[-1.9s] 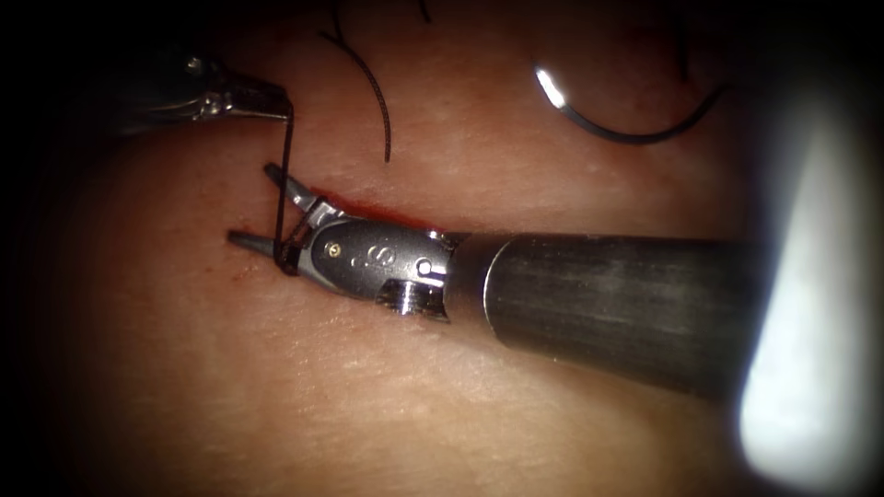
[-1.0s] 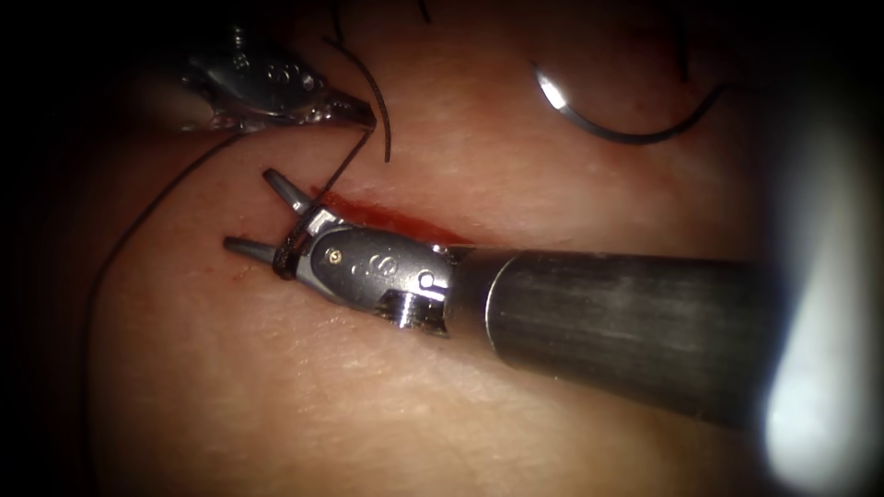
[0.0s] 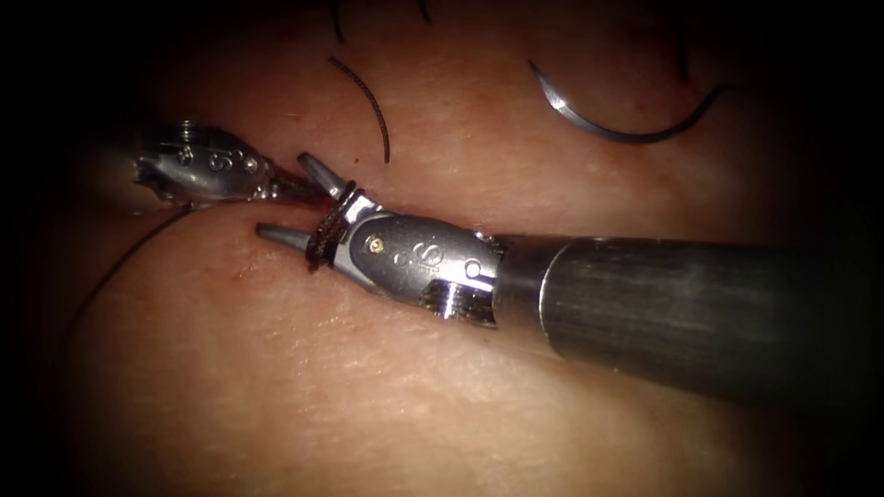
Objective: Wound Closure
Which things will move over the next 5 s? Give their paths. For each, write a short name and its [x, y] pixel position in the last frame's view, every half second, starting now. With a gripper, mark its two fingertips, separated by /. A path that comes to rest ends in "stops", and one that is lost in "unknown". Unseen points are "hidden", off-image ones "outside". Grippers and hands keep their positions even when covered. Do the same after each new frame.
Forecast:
black suture thread: [283, 218] [295, 215] [303, 208] [282, 213] [273, 213] [268, 212] [263, 210] [257, 213] [256, 203] [297, 193] [318, 186]
left gripper: [336, 197]/[331, 207] [320, 208]/[317, 219] [332, 200]/[329, 211] [343, 174]/[341, 186] [349, 169]/[346, 182] [354, 170]/[351, 182] [358, 171]/[355, 183] [343, 146]/[340, 157] [345, 89]/[342, 101] [354, 4]/[351, 15] [349, 1]/[347, 10]
right gripper: [257, 229]/[301, 156] [289, 214]/[341, 147] [315, 194]/[374, 134] [330, 166]/[390, 111] [338, 144]/[384, 102] [344, 123]/[375, 96] [350, 102]/[365, 90] [337, 122]/[349, 113] [321, 153]/[334, 143] [312, 196]/[326, 189] [327, 235]/[341, 228]

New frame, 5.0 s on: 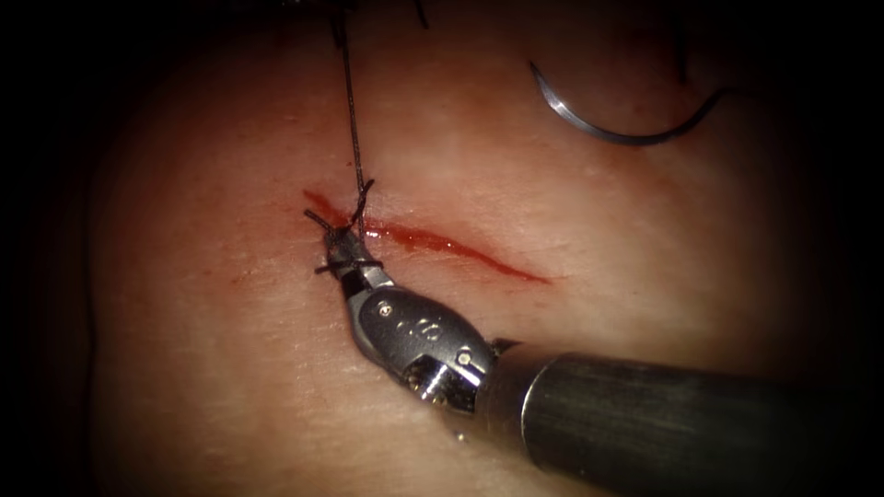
black suture thread: [318, 186] [318, 191] [307, 213] [283, 242] [282, 245] [278, 246] [276, 248] [274, 251] [276, 254] [319, 233] [337, 222]
left gripper: [349, 1]/[347, 10] outside outside outside outside outside outside outside outside outside [340, 33]/[337, 46]
right gripper: [327, 235]/[341, 228] [315, 239]/[330, 233] [297, 275]/[313, 270] [281, 322]/[296, 318] [273, 325]/[288, 320] [256, 327]/[271, 321] [246, 331]/[261, 325] [237, 337]/[252, 331] [235, 349]/[250, 341] [213, 420]/[254, 372] [252, 403]/[304, 327]

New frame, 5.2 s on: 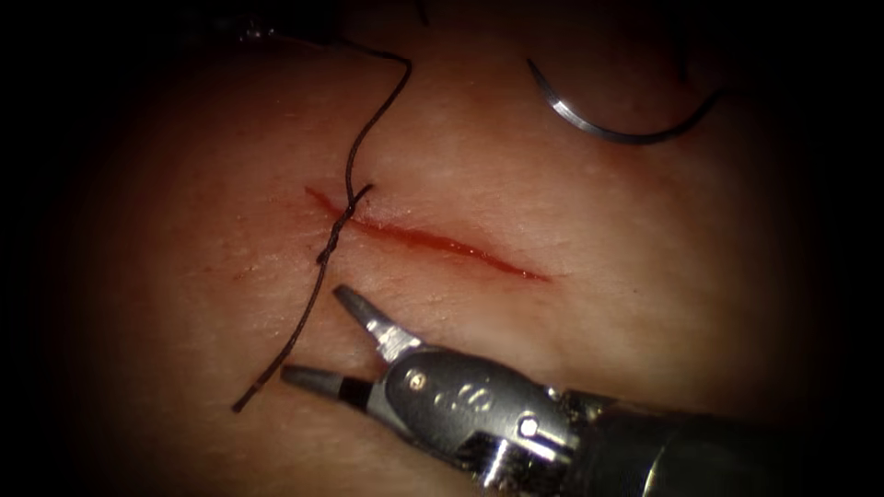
black suture thread: [338, 220] [330, 232] [331, 235] [327, 248] [319, 260] [315, 262] [315, 265] [313, 279] [313, 284] [312, 285] [305, 280]
left gripper: [340, 33]/[337, 46] [311, 99]/[308, 115] [294, 177]/[293, 192] [303, 233]/[301, 248] [290, 266]/[289, 282] [307, 266]/[305, 280] [300, 268]/[298, 282] [302, 265]/[300, 278] [303, 269]/[301, 283] [304, 269]/[302, 282] [306, 257]/[303, 270]
right gripper: [283, 373]/[337, 289] [298, 253]/[341, 181] [311, 175]/[319, 164] [297, 156]/[304, 144] [285, 197]/[287, 184] [274, 231]/[275, 217] [271, 273]/[261, 236] [270, 317]/[242, 263] [277, 353]/[243, 303] [291, 384]/[251, 344] [274, 384]/[242, 352]

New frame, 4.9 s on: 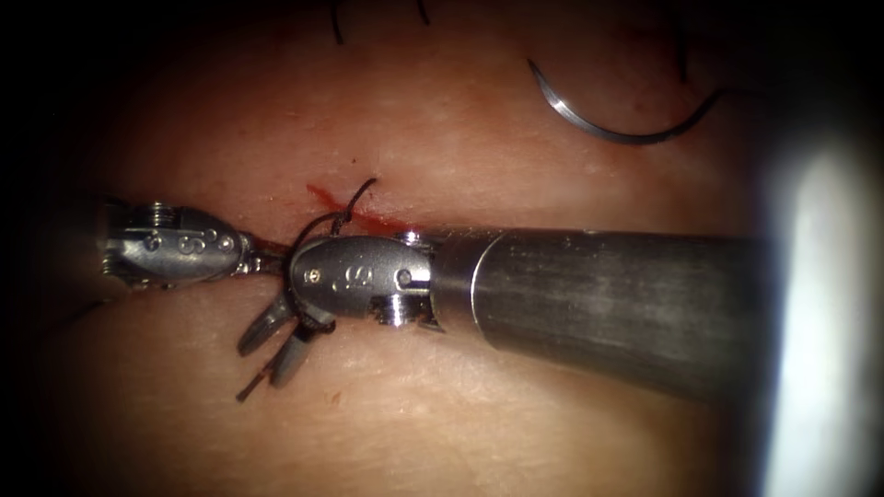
black suture thread: [305, 280] [304, 279] [319, 262] [334, 247] [341, 235] [347, 231] [342, 235] [339, 237] [343, 236] [349, 229] [354, 222]
left gripper: [307, 255]/[304, 269] [304, 261]/[301, 273] [302, 277]/[299, 290] [300, 291]/[297, 305] [293, 307]/[292, 322] [280, 326]/[279, 341] [257, 353]/[256, 368] [240, 375]/[238, 390] [244, 378]/[242, 393] [248, 378]/[247, 395] [255, 356]/[254, 374]
right gripper: [275, 384]/[242, 351] [271, 385]/[242, 356] [291, 344]/[272, 326] [311, 300]/[300, 290] [342, 222]/[333, 211] [379, 197]/[371, 186] [387, 163]/[380, 151] [395, 134]/[390, 122] [403, 131]/[399, 118] [426, 105]/[430, 66] [413, 107]/[426, 43]

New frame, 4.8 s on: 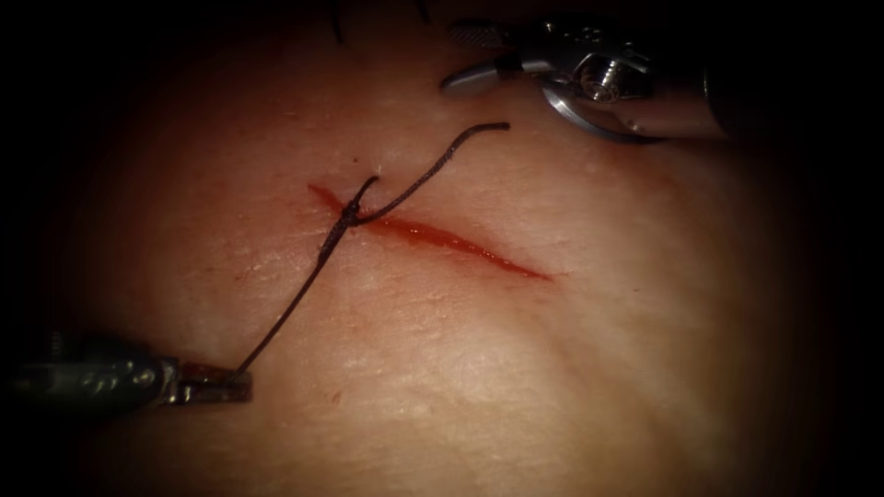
black suture thread: [354, 224] [355, 220] [354, 220] [349, 225] [338, 242] [327, 251] [327, 250] [331, 246] [341, 235] [360, 213] [345, 246]
left gripper: [251, 378]/[250, 396] [261, 323]/[259, 340] [258, 276]/[257, 293] [238, 251]/[236, 268] [200, 308]/[203, 403] [140, 283]/[149, 387] [139, 286]/[146, 357] [155, 302]/[156, 336] [211, 274]/[208, 285] [329, 178]/[325, 191] [385, 215]/[380, 228]
right gripper: [442, 87]/[452, 28] [369, 136]/[387, 67] [322, 201]/[340, 121] [325, 284]/[329, 195] [325, 282]/[328, 196] [328, 291]/[331, 206] [317, 272]/[320, 211] [303, 245]/[306, 215] [293, 239]/[295, 226] [289, 262]/[291, 250] [289, 261]/[294, 248]

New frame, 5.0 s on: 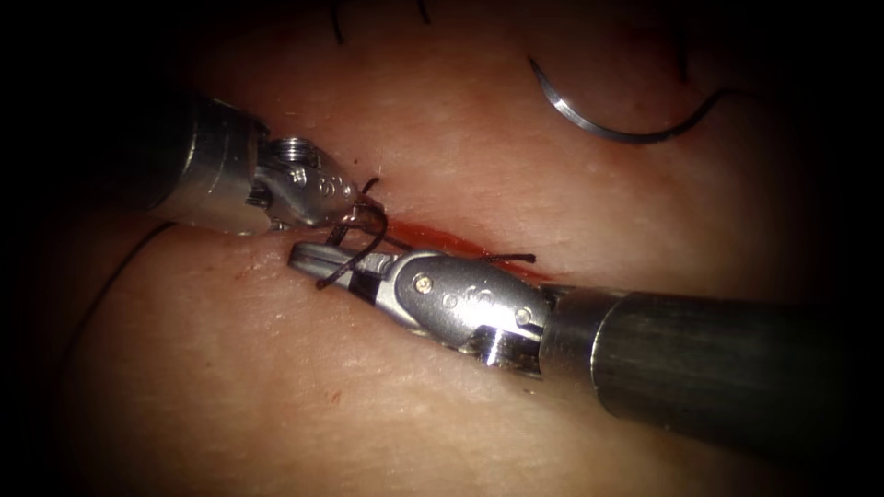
black suture thread: [345, 246] [338, 242] [354, 265] [352, 262] [351, 262] [341, 247] [332, 232] [360, 236] stops
left gripper: [385, 215]/[380, 228] [370, 218]/[365, 229] [338, 262]/[336, 276] [289, 235]/[287, 247] [279, 237]/[278, 250] [286, 253]/[285, 264] [293, 268]/[291, 279] [324, 258]/[322, 269] [300, 262]/[298, 275] [303, 268]/[300, 280] [271, 232]/[273, 320]
right gripper: [289, 261]/[294, 248] [336, 215]/[344, 203] [316, 226]/[367, 182] [370, 262]/[407, 218] [341, 362]/[349, 349] [342, 283]/[350, 270] [342, 204]/[351, 191] [408, 226]/[429, 187] [472, 277]/[517, 191] [304, 320]/[345, 239] [325, 292]/[345, 253]

